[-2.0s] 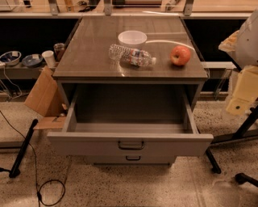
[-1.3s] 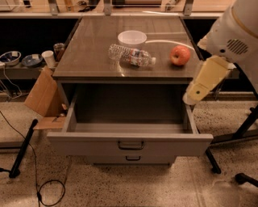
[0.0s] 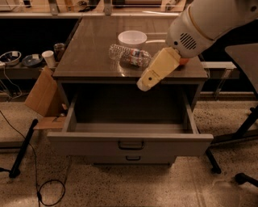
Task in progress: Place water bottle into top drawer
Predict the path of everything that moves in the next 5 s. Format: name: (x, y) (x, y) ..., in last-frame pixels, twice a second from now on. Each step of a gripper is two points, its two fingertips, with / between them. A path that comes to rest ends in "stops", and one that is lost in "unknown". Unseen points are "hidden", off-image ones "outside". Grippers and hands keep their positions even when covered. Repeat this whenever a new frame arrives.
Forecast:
clear plastic water bottle: (131, 56) (131, 56) (131, 56) (131, 56) (131, 56) (131, 56) (131, 56) (131, 56) (131, 56) (127, 59) (127, 60)
robot gripper: (141, 87)/(162, 44) (132, 84)/(152, 43) (121, 81)/(138, 41) (119, 78)/(134, 41) (123, 75)/(136, 42) (122, 71)/(134, 42) (122, 70)/(133, 43) (120, 70)/(130, 44) (120, 70)/(129, 47) (124, 71)/(130, 54) (128, 70)/(132, 56)

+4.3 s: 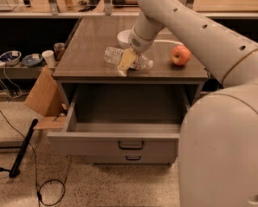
clear plastic water bottle: (127, 59) (127, 60) (129, 59) (129, 60) (132, 65) (135, 75) (135, 89) (135, 103) (133, 112) (132, 121) (132, 124)
robot gripper: (123, 71)/(129, 54) (127, 70)/(132, 56) (130, 70)/(134, 56) (132, 71)/(137, 56) (136, 77)/(142, 62) (141, 87)/(146, 71) (143, 101)/(145, 85) (143, 113)/(144, 97) (141, 122)/(142, 107) (139, 130)/(140, 116) (139, 133)/(140, 119)

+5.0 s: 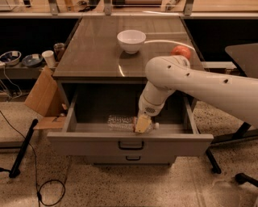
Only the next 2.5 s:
clear plastic water bottle: (132, 124) (135, 120) (136, 114) (135, 112) (135, 119) (135, 127)
robot gripper: (139, 133)/(140, 119) (140, 129)/(143, 115) (142, 124)/(144, 110) (141, 122)/(143, 107) (141, 125)/(144, 104) (141, 129)/(145, 101)

